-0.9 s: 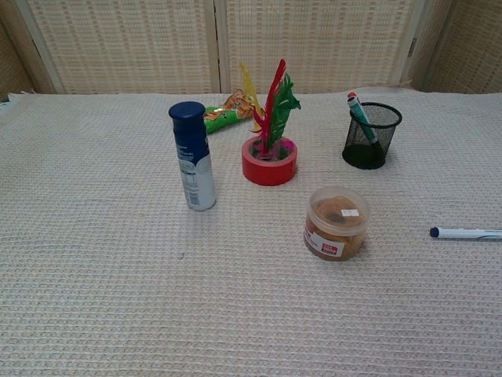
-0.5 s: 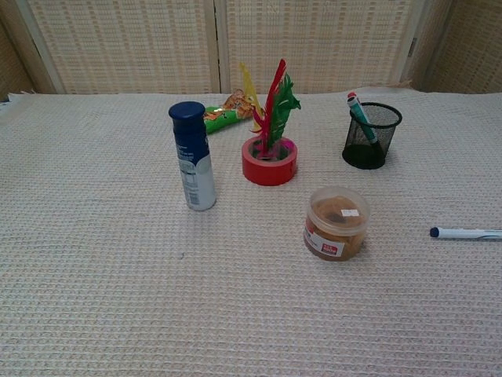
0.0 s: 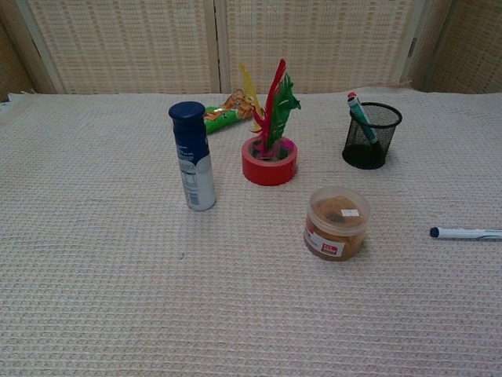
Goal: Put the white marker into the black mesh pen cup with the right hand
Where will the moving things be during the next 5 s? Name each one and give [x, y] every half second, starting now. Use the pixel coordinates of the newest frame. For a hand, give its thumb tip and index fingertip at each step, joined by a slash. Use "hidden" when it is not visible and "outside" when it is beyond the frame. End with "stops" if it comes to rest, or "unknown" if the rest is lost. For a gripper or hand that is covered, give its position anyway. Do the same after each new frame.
white marker with blue cap: [478, 234] [478, 234] [478, 234] [478, 234] [478, 234] [481, 236] [481, 215] [454, 127] [426, 40] [405, 64] [391, 85]
right robot hand: outside [500, 196]/[497, 177] [487, 228]/[462, 210] [479, 237]/[455, 220] [473, 241]/[454, 226] [473, 243]/[461, 230] [471, 222]/[461, 208] [447, 129]/[441, 105] [426, 27]/[412, 8] [403, 57]/[395, 42] [389, 81]/[383, 69]

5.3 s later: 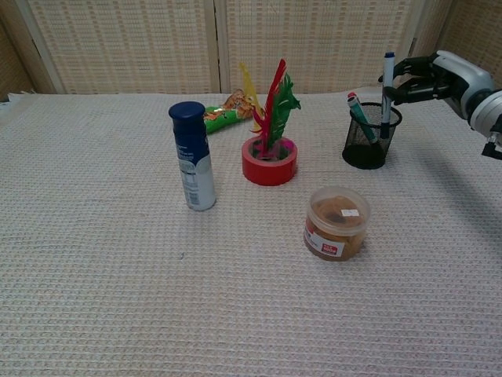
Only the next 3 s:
white marker with blue cap: [387, 96] [387, 97] [372, 126] [366, 129] stops
right robot hand: [385, 91]/[380, 80] [384, 94]/[379, 82] [394, 82]/[388, 69] [448, 0]/[443, 0] outside outside outside

